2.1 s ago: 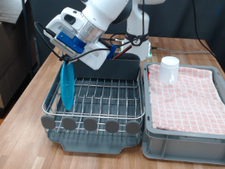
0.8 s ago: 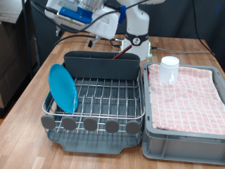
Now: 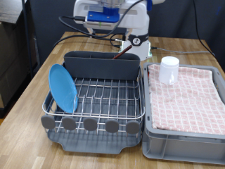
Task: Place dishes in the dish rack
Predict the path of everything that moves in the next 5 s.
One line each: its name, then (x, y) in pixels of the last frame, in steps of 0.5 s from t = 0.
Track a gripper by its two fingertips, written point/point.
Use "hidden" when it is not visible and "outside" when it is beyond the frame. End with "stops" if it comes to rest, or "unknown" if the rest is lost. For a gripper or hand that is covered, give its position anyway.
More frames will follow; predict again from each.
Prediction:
gripper: (95, 37)/(122, 40) (110, 37)/(137, 41) (134, 33)/(162, 35) (163, 30)/(191, 33) (174, 33)/(202, 35) (178, 47)/(204, 48) (175, 67)/(199, 68) (169, 70)/(192, 70) (163, 74)/(186, 75) (160, 77)/(182, 78) (163, 79)/(178, 80)

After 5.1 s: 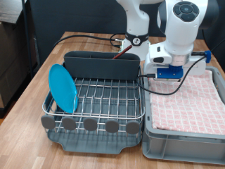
white mug: (169, 70) (169, 70) (169, 66) (167, 64) (165, 63) (158, 68) (149, 74) (142, 80) (145, 82) (146, 82) (147, 85)
gripper: (163, 79)/(178, 80) (170, 80)/(172, 80) (170, 75)/(172, 75) (165, 68)/(168, 68) (162, 69)/(164, 70) (153, 71)/(156, 72) (144, 79)/(147, 79) (145, 88)/(148, 88) (149, 89)/(152, 89) (151, 88)/(154, 88) (149, 91)/(152, 91)

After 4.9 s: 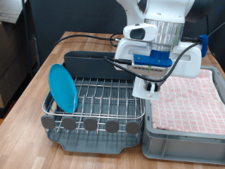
white mug: (147, 83) (148, 89) (146, 99) (141, 105) (137, 110) (135, 114) (132, 119) (131, 125) (133, 134) (133, 136) (133, 137)
gripper: (149, 90)/(152, 90) (150, 95)/(153, 96) (147, 105)/(150, 105) (142, 111)/(145, 112) (136, 117)/(139, 118) (131, 122)/(134, 122) (130, 125)/(133, 125) (128, 129)/(131, 129) (121, 126)/(138, 129) (121, 120)/(151, 124) (126, 102)/(159, 105)

